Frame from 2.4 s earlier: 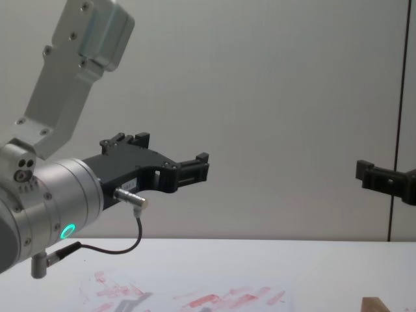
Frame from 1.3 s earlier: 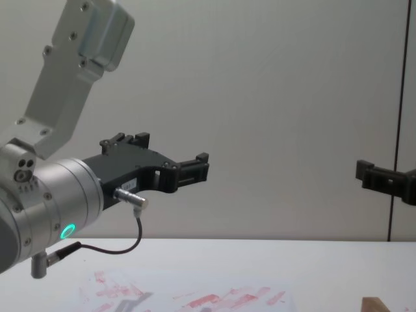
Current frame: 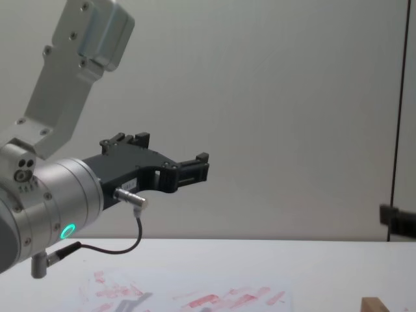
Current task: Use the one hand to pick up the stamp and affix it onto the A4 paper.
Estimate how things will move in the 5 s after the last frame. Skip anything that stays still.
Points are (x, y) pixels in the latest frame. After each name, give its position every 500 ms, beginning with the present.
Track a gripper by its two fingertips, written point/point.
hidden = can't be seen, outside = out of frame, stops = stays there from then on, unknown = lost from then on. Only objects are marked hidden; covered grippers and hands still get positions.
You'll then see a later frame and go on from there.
wooden block stamp: (376, 309) (376, 309) (376, 309) (376, 309) (376, 309) (376, 309) (376, 309) (376, 309) (376, 309) (374, 309) (361, 299)
right gripper: (385, 214)/(415, 202) (369, 269)/(415, 250) (341, 311)/(396, 288) (346, 311)/(401, 305) (347, 311)/(402, 307) (348, 311)/(402, 310) (350, 311)/(401, 311) (351, 311)/(395, 311) (351, 311)/(395, 310) (351, 311)/(387, 309) (341, 301)/(369, 297)

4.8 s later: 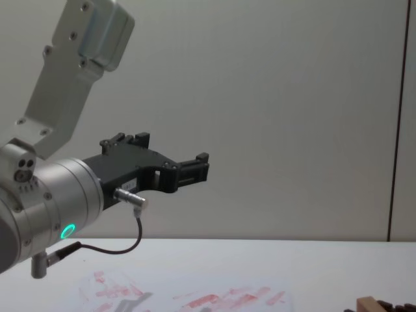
wooden block stamp: (372, 309) (344, 284) (315, 259) (270, 264) (231, 296) (215, 310) (218, 284) (237, 227) (284, 203) (338, 236) (372, 279)
white A4 paper with red marks: (177, 299) (177, 299) (177, 299) (177, 299) (172, 301) (165, 303) (165, 298) (168, 295) (166, 298) stops
right gripper: (352, 311)/(381, 309) (326, 284)/(352, 280) (300, 256)/(322, 250) (258, 261)/(278, 255) (222, 296)/(241, 293) (207, 311)/(226, 311) (208, 290)/(228, 287) (225, 237)/(245, 233) (271, 212)/(291, 208) (324, 246)/(345, 240) (358, 288)/(379, 280)

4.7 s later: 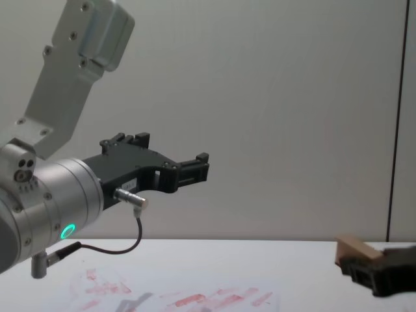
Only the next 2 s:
wooden block stamp: (358, 256) (382, 294) (382, 307) (382, 310) hidden
right gripper: (344, 265)/(366, 259) (367, 303)/(388, 294) (368, 310)/(391, 307) (359, 311)/(401, 309) (349, 298)/(399, 281)

